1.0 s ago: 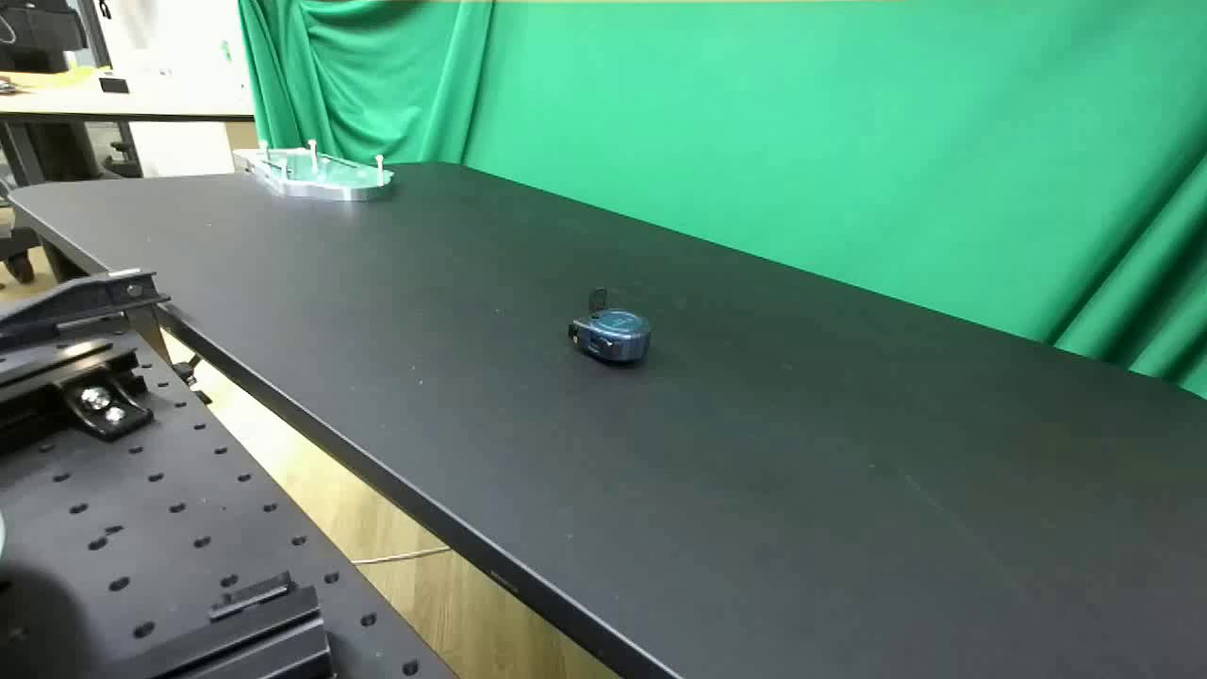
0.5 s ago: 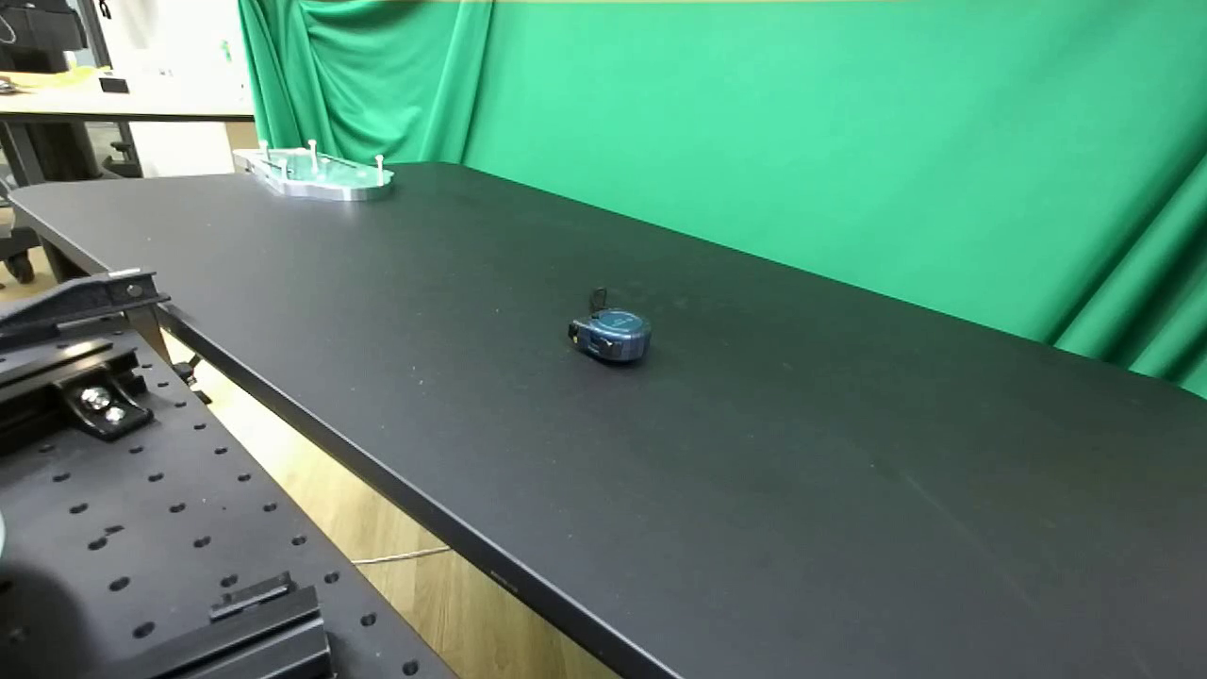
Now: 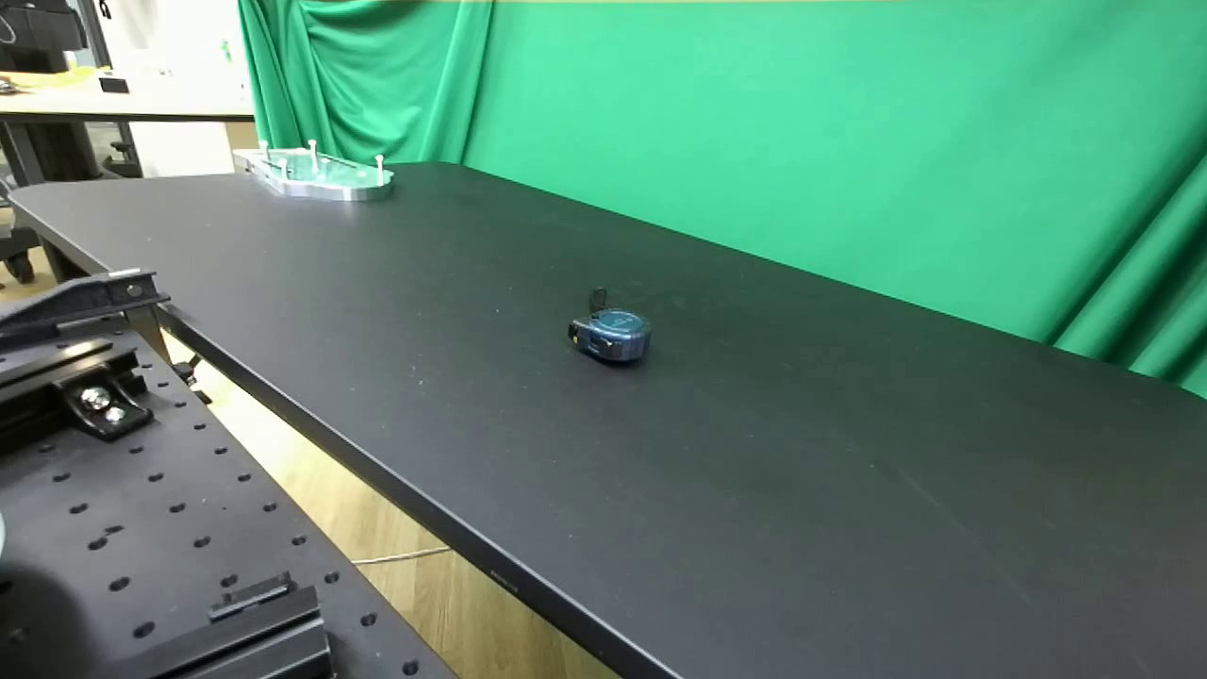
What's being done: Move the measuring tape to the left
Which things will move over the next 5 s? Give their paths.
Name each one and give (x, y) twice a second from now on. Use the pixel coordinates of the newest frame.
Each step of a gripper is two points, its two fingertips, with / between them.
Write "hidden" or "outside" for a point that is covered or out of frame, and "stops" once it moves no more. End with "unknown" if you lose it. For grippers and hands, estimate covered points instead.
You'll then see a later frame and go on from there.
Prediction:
blue measuring tape: (613, 336) (613, 336) (613, 336) (613, 336) (613, 336) (613, 336) (613, 336) (613, 336) (611, 326) (593, 293) (575, 269)
gripper: outside (606, 42)/(712, 50) (615, 168)/(728, 177) (597, 205)/(710, 216) (578, 242)/(686, 262) (578, 280)/(672, 309) (582, 305)/(664, 339) (591, 318)/(650, 350) (591, 311)/(647, 341) (572, 280)/(627, 306) (555, 257)/(609, 280)

